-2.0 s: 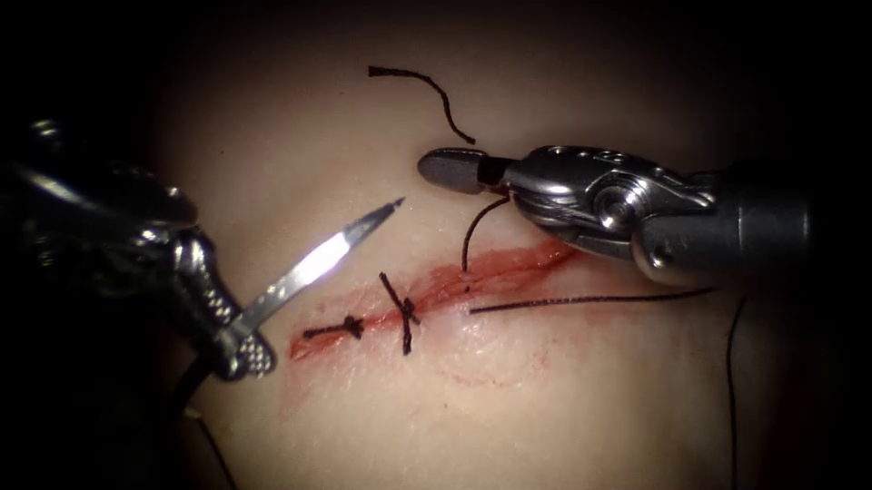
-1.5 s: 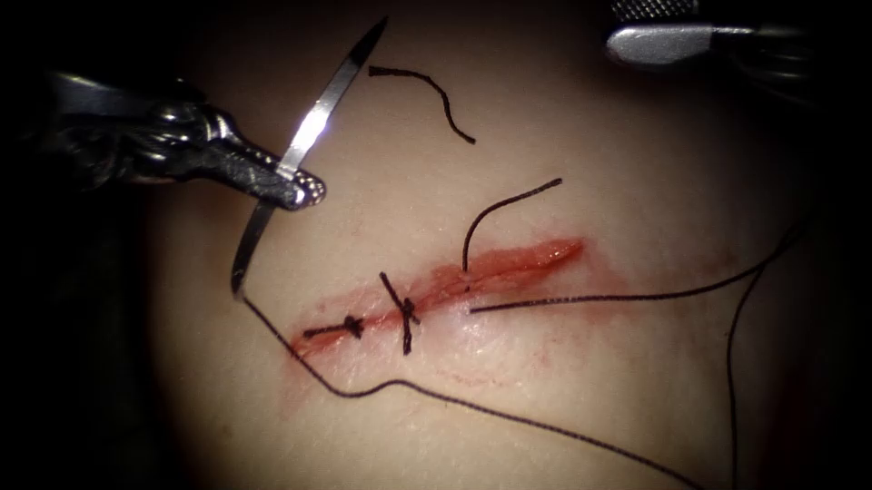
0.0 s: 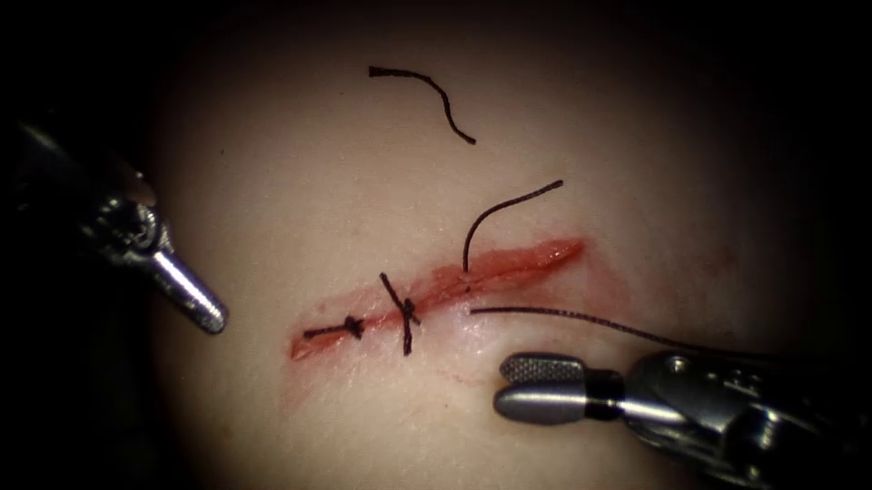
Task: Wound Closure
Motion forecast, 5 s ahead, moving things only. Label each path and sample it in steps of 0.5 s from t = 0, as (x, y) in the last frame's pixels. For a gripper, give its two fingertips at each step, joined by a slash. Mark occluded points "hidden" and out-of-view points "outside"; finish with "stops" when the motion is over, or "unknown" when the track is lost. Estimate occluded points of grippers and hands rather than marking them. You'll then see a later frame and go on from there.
long black suture thread: (572, 310) (589, 256) (592, 287) (589, 274) (593, 276) (592, 271) (589, 249) (589, 258) (589, 264) (589, 264) hidden
left gripper: (215, 331)/(223, 323) (259, 309)/(268, 298) (269, 303)/(279, 292) (288, 308)/(297, 296) (300, 321)/(310, 310) (303, 322)/(313, 311) (308, 328)/(318, 316) (323, 338)/(333, 325) (416, 301)/(426, 276) (617, 304)/(620, 255) outside
right gripper: (495, 403)/(501, 367) (425, 304)/(433, 290) (427, 333)/(432, 324) (436, 332)/(445, 314) (458, 394)/(483, 349) (456, 330)/(491, 296) (484, 276)/(493, 262) (497, 285)/(525, 257) (636, 367)/(652, 318) outside outside

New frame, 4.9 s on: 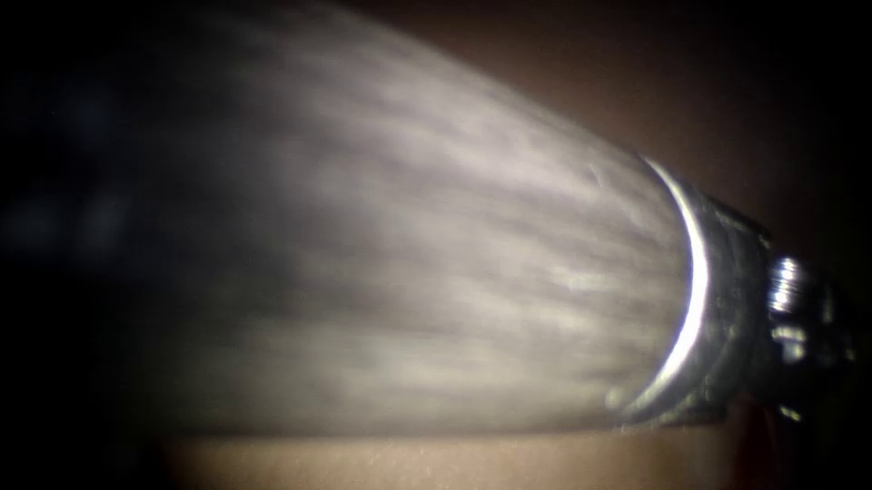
long black suture thread: hidden hidden hidden (589, 264) (589, 264) (589, 272) (502, 285) (391, 301) (343, 308) (354, 306) (364, 310)
left gripper: outside outside outside (784, 431)/(781, 396) (817, 422)/(816, 395) (815, 416)/(816, 408) (642, 399)/(644, 391) (424, 395)/(427, 387) (329, 445)/(335, 438) (327, 483)/(335, 476) (290, 393)/(298, 385)
right gripper: outside outside outside outside outside outside outside outside (496, 216)/(499, 199) (332, 186)/(336, 174) (301, 323)/(298, 309)

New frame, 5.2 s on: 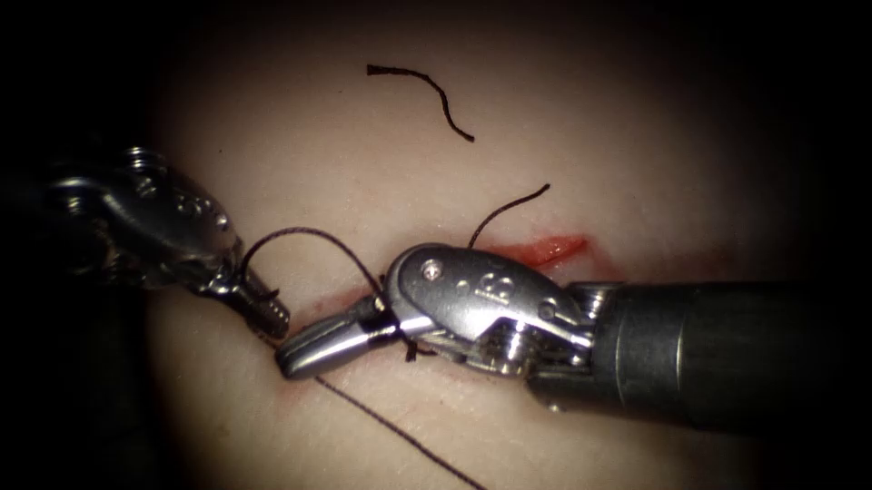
long black suture thread: (371, 313) (379, 338) (390, 356) (404, 355) (413, 336) (411, 329) (378, 323) (336, 303) (317, 255) (320, 256) (328, 313)
left gripper: (279, 338)/(287, 329) (312, 392)/(320, 385) (315, 372)/(321, 365) (337, 341)/(343, 334) (357, 391)/(362, 383) (362, 440)/(368, 433) (341, 410)/(349, 403) (313, 369)/(322, 362) outside (91, 238)/(99, 233) (218, 322)/(226, 318)
right gripper: (283, 374)/(278, 359) (297, 301)/(297, 286) (343, 382)/(339, 369) (357, 382)/(352, 372) (338, 231)/(339, 221) (340, 193)/(344, 180) (356, 255)/(359, 243) (370, 271)/(370, 259) (378, 178)/(380, 165) (310, 287)/(305, 272) (297, 231)/(295, 216)

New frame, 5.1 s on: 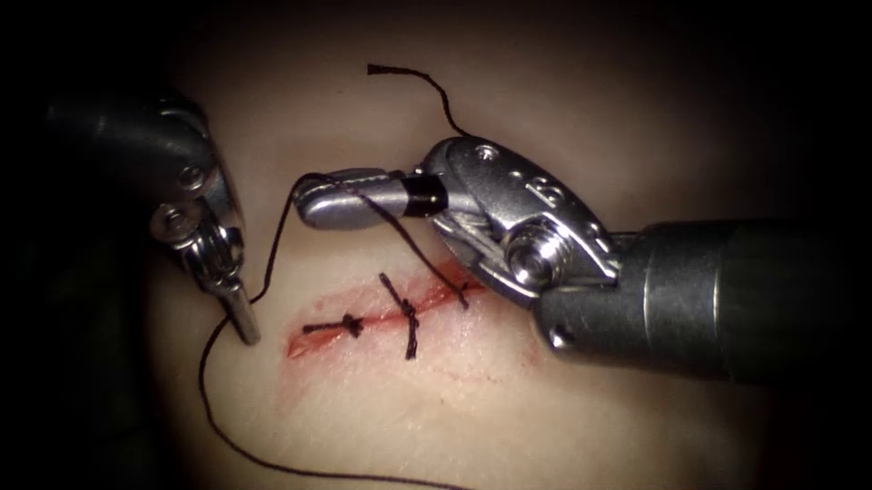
long black suture thread: (330, 327) (348, 349) (355, 342) (364, 331) (373, 340) (391, 302) (409, 279) (419, 304) (415, 291) (417, 335) (406, 286)
left gripper: (249, 343)/(258, 339) (316, 349)/(324, 343) (322, 305)/(330, 300) (326, 258)/(334, 252) (343, 268)/(352, 261) (355, 196)/(363, 189) (365, 155)/(372, 147) (368, 233)/(375, 225) (379, 287)/(387, 279) (388, 321)/(396, 314) (334, 192)/(341, 184)
right gripper: (298, 210)/(297, 195) (320, 207)/(321, 192) (348, 271)/(344, 259) (350, 317)/(345, 305) (331, 289)/(328, 278) (342, 292)/(338, 280) (347, 281)/(343, 269) (333, 219)/(333, 206) (331, 154)/(338, 141) (337, 108)/(349, 97) (368, 219)/(367, 203)

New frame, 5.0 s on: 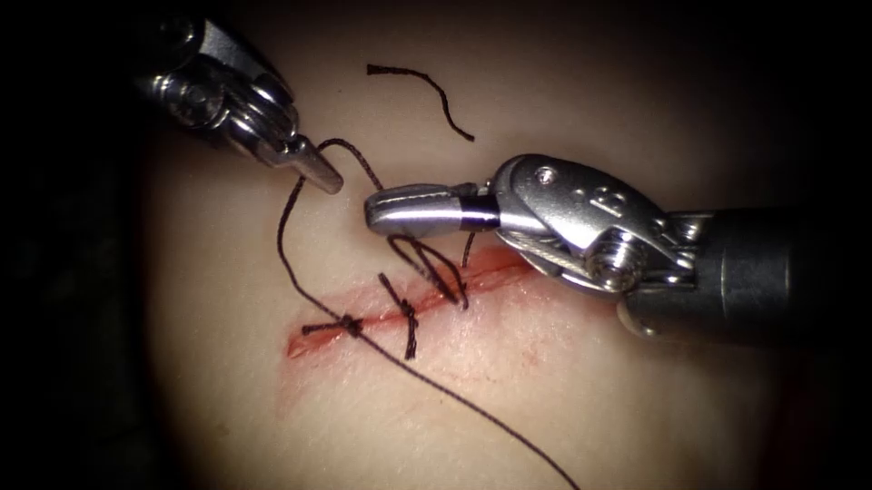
long black suture thread: (406, 286) (392, 291) (389, 283) (385, 274) (395, 286) (412, 309) (419, 315) (435, 327) (445, 325) (452, 320) (453, 312)
left gripper: (334, 192)/(341, 184) (293, 212)/(301, 204) (291, 176)/(299, 169) (289, 141)/(297, 134) (292, 162)/(301, 155) (297, 213)/(307, 205) (307, 225)/(317, 218) (319, 266)/(328, 259) (338, 281)/(346, 275) (358, 288)/(367, 281) (369, 287)/(378, 280)
right gripper: (368, 219)/(367, 203) (371, 196)/(369, 178) (360, 292)/(356, 275) (350, 388)/(342, 373) (354, 355)/(346, 338) (373, 255)/(369, 238) (348, 310)/(342, 293) (311, 278)/(309, 261) (312, 260)/(310, 243) (323, 254)/(320, 237) (335, 260)/(331, 244)

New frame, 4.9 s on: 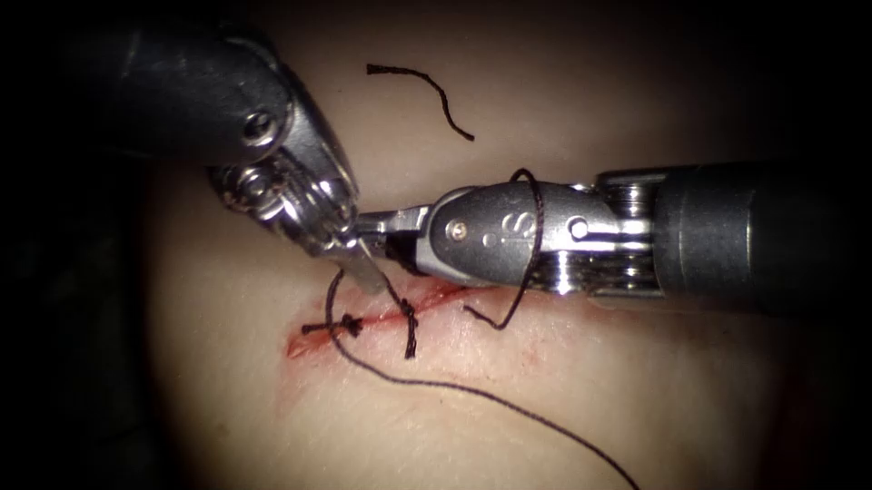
long black suture thread: (458, 316) (435, 306) (422, 323) (423, 333) (427, 337) (431, 340) (434, 340) (438, 340) (444, 343) (458, 350) (471, 347)
left gripper: (375, 293)/(384, 286) (349, 270)/(357, 263) (345, 283)/(355, 276) (355, 306)/(365, 299) (359, 324)/(368, 317) (362, 342)/(372, 335) (380, 355)/(390, 348) (398, 368)/(408, 361) (413, 378)/(422, 372) (436, 384)/(445, 377) (456, 376)/(466, 370)
right gripper: (331, 249)/(328, 233) (349, 309)/(342, 293) (353, 360)/(344, 347) (341, 325)/(337, 310) (346, 289)/(346, 274) (350, 253)/(354, 238) (350, 230)/(357, 217) (349, 206)/(360, 195) (383, 206)/(399, 196) (412, 218)/(437, 207) (439, 225)/(461, 215)

